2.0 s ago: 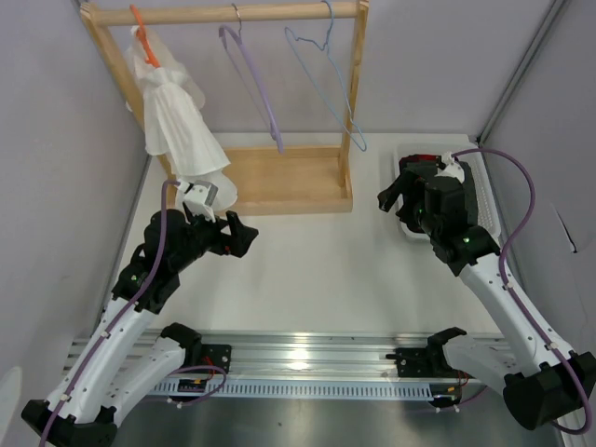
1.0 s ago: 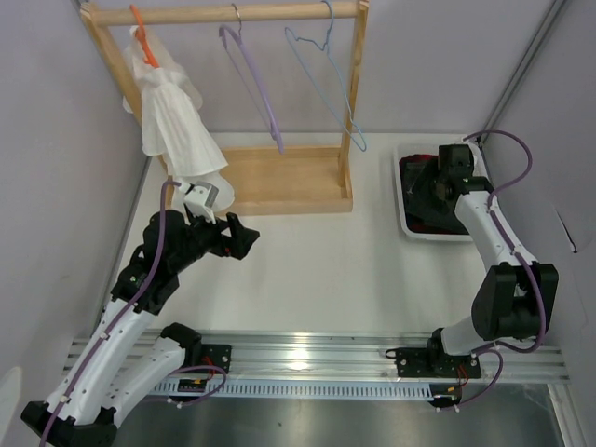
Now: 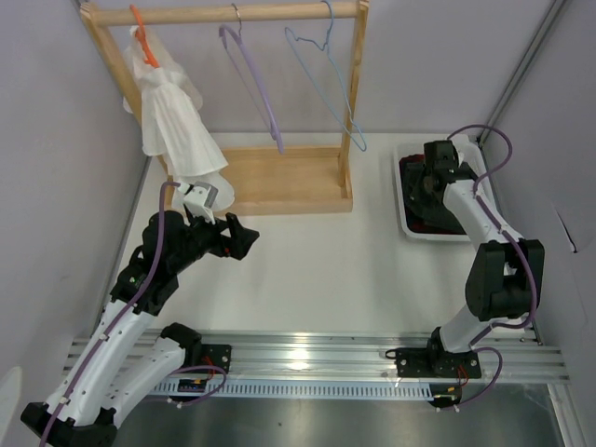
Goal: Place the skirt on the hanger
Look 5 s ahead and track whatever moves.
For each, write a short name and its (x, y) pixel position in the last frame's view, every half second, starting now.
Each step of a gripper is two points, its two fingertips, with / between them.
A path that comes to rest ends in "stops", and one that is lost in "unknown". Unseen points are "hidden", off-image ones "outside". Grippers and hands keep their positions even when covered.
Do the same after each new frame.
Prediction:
dark grey dotted skirt: (440, 195) (444, 186) (432, 141) (401, 172) (380, 222) (384, 256) (381, 263) (381, 263) (383, 263) (386, 269) (387, 277)
light blue wire hanger: (328, 79) (328, 79) (327, 79) (321, 79) (325, 79) (316, 76) (329, 79) stops
robot's left gripper: (230, 224)/(257, 232) (231, 225)/(258, 233) (233, 226)/(259, 234) (233, 226)/(259, 235) (245, 229)/(269, 236) (259, 250)/(278, 250) (264, 260)/(277, 259) (252, 249)/(267, 247) (275, 269)/(290, 267) (302, 286)/(316, 285) (312, 282)/(324, 282)
robot's right gripper: (420, 202)/(420, 202) (444, 160)/(444, 160) (452, 90)/(452, 90) (418, 93)/(418, 93) (342, 177)/(342, 177) (332, 274)/(337, 273) (316, 264)/(339, 261) (312, 274)/(329, 267) (331, 263)/(331, 263) (361, 266)/(361, 266) (379, 284)/(379, 284)

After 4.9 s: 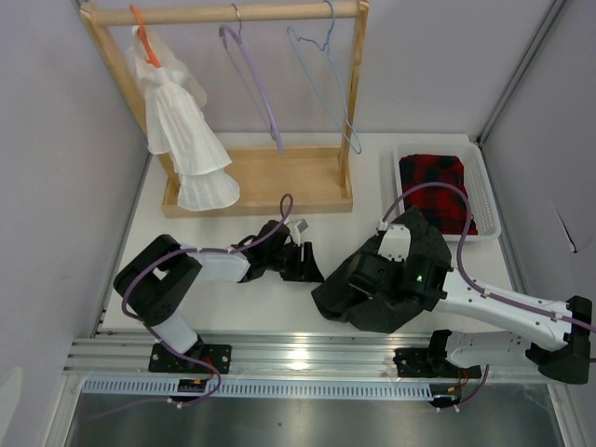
dark grey dotted skirt: (387, 277) (388, 279) (384, 275) (347, 252) (298, 236) (297, 261) (298, 261) (298, 262) (299, 262) (309, 242) (304, 209)
robot's left gripper: (311, 280)/(323, 280) (317, 298)/(328, 300) (323, 307)/(323, 307) (275, 209)/(275, 209) (244, 231)/(244, 231) (251, 279)/(251, 279) (253, 279)/(253, 279) (253, 279)/(253, 279) (253, 279)/(253, 279) (252, 252)/(252, 252) (219, 164)/(219, 164)
robot's right gripper: (378, 283)/(378, 283) (383, 286)/(383, 286) (383, 283)/(383, 283) (362, 208)/(362, 208) (361, 247)/(361, 247) (345, 291)/(370, 293) (340, 278)/(361, 280) (349, 290)/(361, 290) (352, 296)/(360, 297) (363, 239)/(363, 239) (397, 144)/(397, 144)

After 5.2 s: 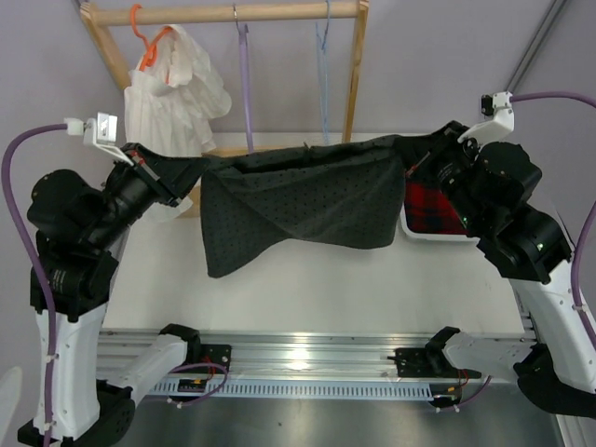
dark grey dotted skirt: (300, 197) (300, 230) (307, 255) (307, 257) (304, 253) (305, 257) (309, 269) (311, 272) stops
robot's left gripper: (208, 157)/(208, 157) (209, 203)/(209, 203) (239, 202)/(239, 202) (247, 200)/(247, 200) (238, 192)/(238, 192) (241, 226)/(241, 226) (235, 264)/(241, 259) (232, 256)/(240, 251) (233, 213)/(242, 216) (241, 212)/(251, 215) (240, 212)/(250, 215)
robot's right gripper: (402, 138)/(402, 138) (402, 182)/(402, 182) (366, 181)/(366, 181) (361, 191)/(361, 191) (363, 184)/(363, 184) (361, 221)/(361, 221) (372, 274)/(374, 275) (365, 265)/(383, 274) (365, 182)/(382, 189) (320, 114)/(343, 114) (316, 103)/(333, 102)

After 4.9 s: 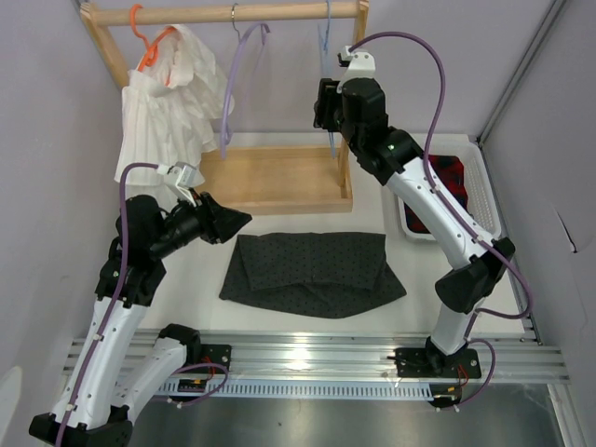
light blue wire hanger: (327, 79) (329, 79) (331, 75) (335, 87) (333, 132) (336, 159) (327, 164) (324, 159) (323, 158) (319, 181) (312, 245)
robot's left gripper: (240, 212)/(250, 215) (241, 213)/(251, 215) (241, 206)/(251, 208) (245, 171)/(257, 174) (287, 141)/(305, 141) (308, 142)/(330, 139) (315, 141)/(336, 139) (322, 133)/(325, 133) (320, 132)/(320, 132) (308, 152)/(308, 152) (319, 222)/(319, 222)
robot's right gripper: (317, 105)/(336, 105) (325, 100)/(328, 99) (327, 83)/(327, 83) (333, 105)/(333, 105) (333, 149)/(333, 149) (332, 173)/(332, 173) (326, 180)/(326, 180) (324, 183)/(324, 183) (307, 191)/(342, 185) (369, 195)/(404, 199) (374, 212)/(403, 215)

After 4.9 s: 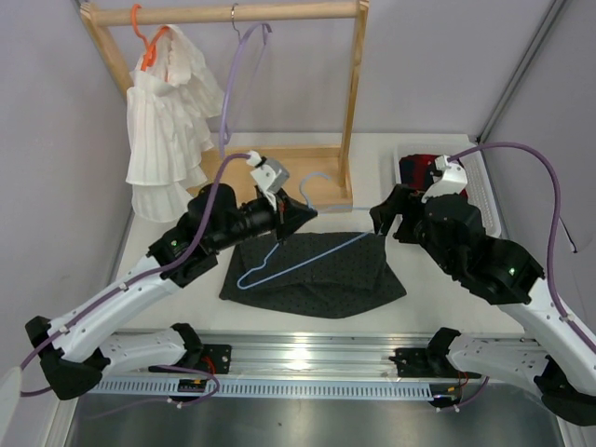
light blue wire hanger: (310, 237) (321, 289) (324, 284) (321, 276) (322, 277) (322, 278) (322, 278) (322, 275) (319, 267) (311, 262) (308, 257)
robot's left gripper: (316, 211)/(316, 211) (328, 271)/(328, 271) (334, 265)/(334, 265) (330, 257)/(330, 257) (330, 259)/(330, 259) (330, 260)/(330, 260) (330, 260)/(330, 260) (331, 256)/(331, 256) (324, 247)/(324, 247) (307, 241)/(307, 241) (306, 238)/(306, 238)
robot's right gripper: (373, 209)/(404, 212) (374, 254)/(394, 257) (368, 280)/(382, 282) (361, 289)/(374, 290) (360, 290)/(374, 292) (360, 285)/(372, 287) (363, 283)/(371, 284) (372, 269)/(373, 270) (378, 264)/(380, 265) (383, 260)/(385, 261) (385, 254)/(387, 255)

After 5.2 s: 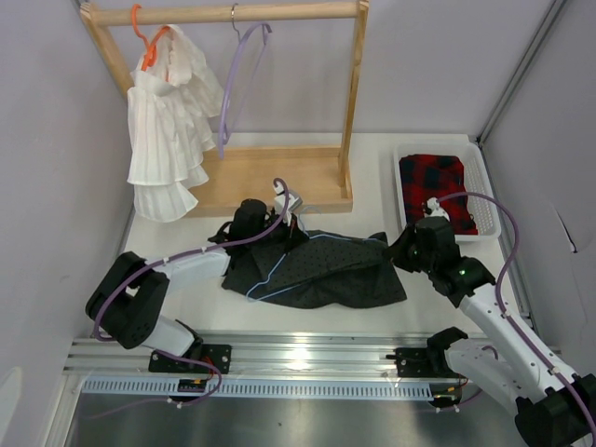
dark grey dotted skirt: (314, 269) (314, 266) (312, 263) (309, 256) (308, 254) stops
light blue wire hanger: (308, 256) (310, 250) (308, 248) (304, 243) stops
robot's left gripper: (307, 237)/(307, 237) (308, 232)/(308, 232) (306, 230)/(306, 230) (303, 225)/(303, 225) stops
robot's right gripper: (385, 252)/(387, 253) (387, 253)/(388, 254) (385, 276)/(389, 277) (359, 268)/(377, 272) (306, 263)/(323, 268) (295, 259)/(311, 267) (296, 260)/(311, 269) (295, 263)/(311, 272) (296, 259)/(308, 266) (300, 259)/(303, 260) (307, 250)/(307, 250)

